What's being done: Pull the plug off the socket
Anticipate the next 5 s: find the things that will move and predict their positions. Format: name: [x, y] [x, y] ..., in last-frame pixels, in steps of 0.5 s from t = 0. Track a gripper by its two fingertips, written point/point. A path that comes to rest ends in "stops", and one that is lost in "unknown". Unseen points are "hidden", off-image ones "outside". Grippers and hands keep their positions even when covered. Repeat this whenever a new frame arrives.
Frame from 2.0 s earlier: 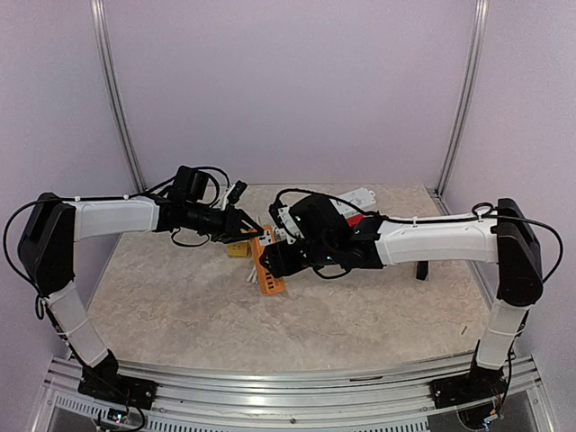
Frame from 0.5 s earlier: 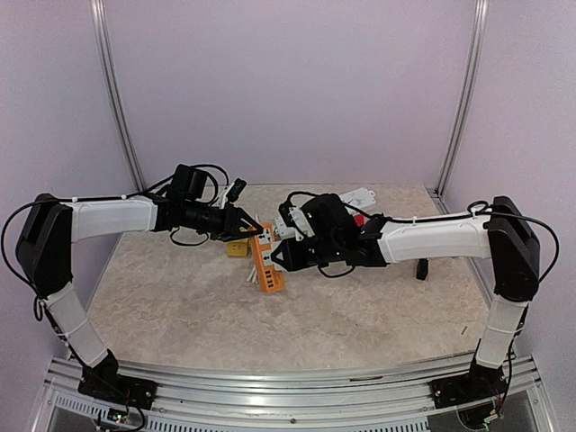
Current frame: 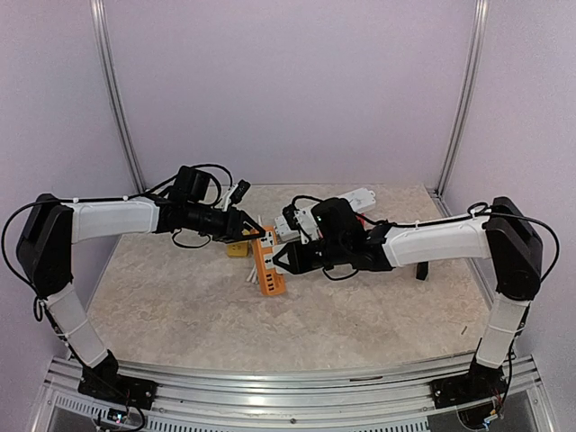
orange power strip: [269, 260] [271, 260] [269, 258] [269, 257] [270, 258] [272, 258] [272, 259] [269, 265] [264, 261] [259, 254] [255, 253]
white charger plug: [282, 259] [283, 258] [282, 257] [282, 257] [283, 257] [285, 257] [286, 255] [286, 250] [329, 235] [382, 223] [399, 243]
robot's left gripper: [258, 235]/[264, 234] [260, 234]/[265, 233] [257, 232]/[263, 230] [258, 233]/[263, 231] [258, 233]/[264, 231] [260, 233]/[265, 231] [260, 232]/[265, 229] [261, 238]/[267, 238] [255, 235]/[261, 234] [246, 227]/[252, 225] [242, 228]/[248, 226]
robot's right gripper: [276, 260]/[280, 259] [278, 259]/[283, 258] [278, 256]/[283, 255] [275, 258]/[280, 256] [276, 258]/[280, 257] [279, 258]/[283, 257] [280, 256]/[284, 255] [278, 251]/[282, 249] [290, 237]/[294, 236] [379, 223]/[383, 223] [394, 240]/[398, 241]

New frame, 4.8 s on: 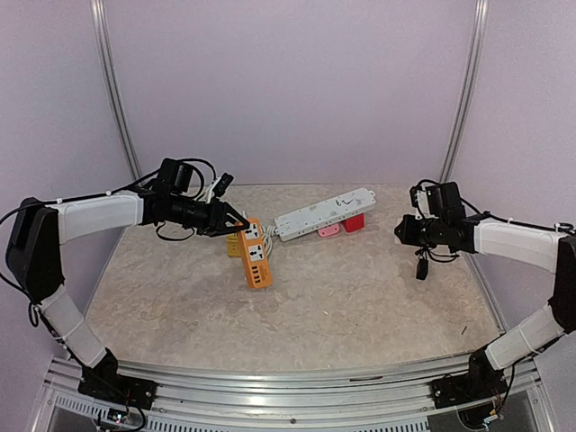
orange power strip: [255, 253] [255, 254] [256, 256] [256, 256] [256, 256] [260, 256] [271, 258] [284, 259] [291, 260] [295, 264] [307, 281]
white charger plug: [401, 232] [398, 253] [402, 258] [406, 261] [407, 262] [407, 262] [406, 262] [406, 262] [406, 262] [406, 262] hidden
robot's left gripper: [242, 228]/[248, 226] [246, 231]/[251, 228] [246, 231]/[251, 229] [246, 231]/[251, 229] [246, 231]/[251, 229] [248, 232]/[253, 229] [259, 235]/[264, 230] [273, 237]/[278, 232] [275, 238]/[280, 233] [269, 244]/[282, 232] [231, 230]/[252, 217]
robot's right gripper: [396, 231]/[401, 232] [394, 248]/[398, 249] [397, 255]/[401, 256] [399, 254]/[407, 256] [404, 254]/[416, 256] [409, 241]/[426, 243] [383, 211]/[405, 210] [303, 253]/[326, 242] [275, 264]/[298, 251] [279, 262]/[294, 256] [298, 286]/[313, 279]

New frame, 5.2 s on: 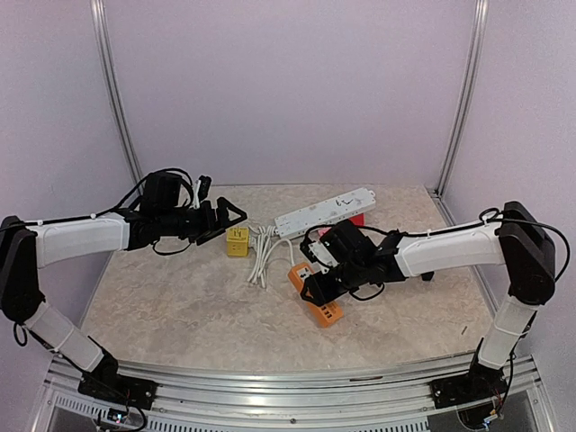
orange power strip: [315, 294] [318, 301] [317, 302] [317, 304] [316, 305] [316, 305] stops
long white power strip: [325, 214] [325, 214] [325, 214] [325, 214] [325, 214] [323, 213] [322, 213] [321, 211] [305, 192] [290, 199] [281, 205]
red cube adapter: [353, 221] [353, 221] [353, 221] [353, 221] [353, 221] [351, 220] [350, 218] [351, 215] [341, 187] [326, 190] [318, 193]
pink adapter: [328, 229] [328, 229] [328, 229] [328, 229] [328, 229] [327, 229] [326, 228] [326, 226] [315, 205] [302, 209] [295, 214]
yellow cube adapter: [238, 241] [238, 241] [238, 241] [238, 241] [238, 241] [238, 241] [237, 241] [237, 241] [229, 246] [215, 261] [207, 270]
robot's left gripper: [224, 229]/[245, 216] [221, 230]/[243, 217] [220, 231]/[242, 220] [196, 201]/[219, 193] [185, 208]/[208, 203] [186, 207]/[208, 202] [187, 206]/[209, 201] [193, 204]/[217, 202] [227, 178]/[254, 185] [257, 179]/[281, 193] [274, 182]/[296, 200]
robot's right gripper: [302, 297]/[317, 289] [304, 303]/[319, 296] [301, 294]/[327, 283] [351, 221]/[375, 224] [367, 204]/[385, 212] [359, 198]/[373, 207] [357, 197]/[367, 205] [358, 192]/[364, 199] [342, 161]/[347, 164] [317, 170]/[324, 173] [313, 170]/[321, 173]

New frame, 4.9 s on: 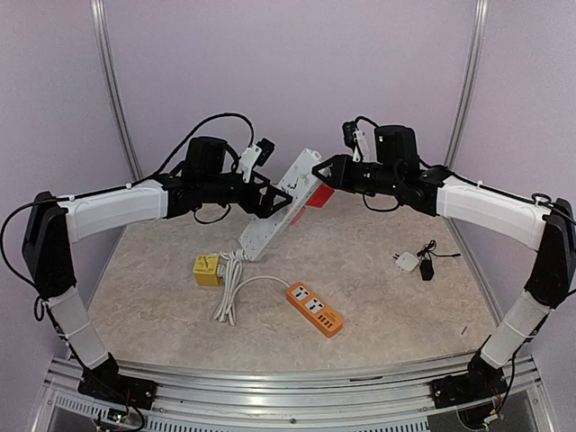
long white power strip: [282, 205] [281, 205] [281, 206] [280, 212] [266, 210] [248, 206] [242, 210] [241, 214] [245, 219] [249, 223] [249, 226]
red cube adapter: [319, 193] [318, 193] [318, 193] [315, 195] [299, 185] [278, 172] [273, 177] [273, 182] [278, 187] [283, 192] [283, 195]
pink adapter: [295, 214] [293, 215] [293, 216] [293, 223] [282, 220] [267, 215] [262, 220] [262, 224] [265, 228] [269, 233] [268, 236]
blue adapter: hidden hidden hidden hidden hidden [252, 251] [249, 257] [249, 262] [251, 266] [253, 270] [252, 273]
yellow cube adapter: [207, 270] [207, 270] [208, 271] [207, 277] [207, 291] [208, 306] [208, 307] [208, 309] [207, 312] [207, 315] [206, 317]
robot's left gripper: [269, 183]/[291, 200] [279, 190]/[303, 210] [282, 193]/[302, 212] [283, 198]/[302, 216] [263, 197]/[278, 204] [257, 196]/[260, 197] [256, 201]/[253, 205] [259, 204]/[253, 210] [266, 212]/[259, 219] [266, 212]/[262, 219] [266, 215]/[260, 223]
robot's right gripper: [314, 170]/[321, 172] [312, 171]/[320, 173] [312, 169]/[319, 171] [309, 166]/[322, 170] [334, 142]/[360, 146] [329, 194]/[350, 190] [294, 217]/[311, 210] [286, 192]/[300, 184] [276, 197]/[284, 189] [275, 196]/[280, 191] [274, 201]/[278, 194]

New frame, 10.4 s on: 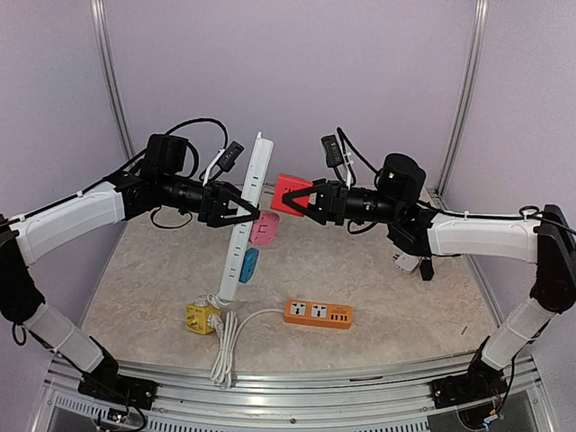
orange power strip: [318, 314] [318, 314] [318, 314] [318, 314] [318, 314] [318, 314] [318, 314] [318, 314] [319, 314] [325, 313] [331, 311]
long white power strip: [246, 219] [241, 214] [234, 212] [234, 217] [234, 217] [234, 217] [234, 217] [234, 217] [237, 219] [240, 217] [244, 214]
red cube adapter: [292, 195] [307, 195] [350, 206] [375, 235] [375, 242] [376, 248] [376, 254] stops
pink adapter: [264, 228] [258, 222] [251, 219] [249, 223] [249, 223] [249, 223] [249, 223] [251, 225] [256, 228] [261, 227] [266, 225]
blue adapter: [249, 266] [244, 260] [238, 256] [237, 260] [237, 260] [237, 260] [237, 260] [238, 262] [243, 266] [247, 265] [251, 263]
yellow cube adapter: [203, 318] [199, 319] [194, 320] [189, 322] [189, 322] [189, 322] [189, 322] [190, 322] [199, 323] [209, 323] [219, 323]
robot's left gripper: [257, 207]/[258, 214] [251, 202]/[254, 208] [240, 203]/[246, 208] [239, 205]/[246, 210] [239, 205]/[246, 210] [239, 205]/[246, 210] [239, 205]/[246, 210] [240, 205]/[246, 210] [253, 206]/[251, 212] [271, 200]/[263, 208] [270, 204]/[261, 213]
robot's right gripper: [284, 198]/[285, 194] [291, 195]/[298, 190] [346, 212]/[365, 211] [366, 238]/[385, 237] [365, 244]/[384, 243] [364, 251]/[383, 250] [364, 252]/[389, 250] [366, 232]/[395, 230] [337, 204]/[353, 196] [306, 208]/[307, 196] [283, 226]/[283, 217]

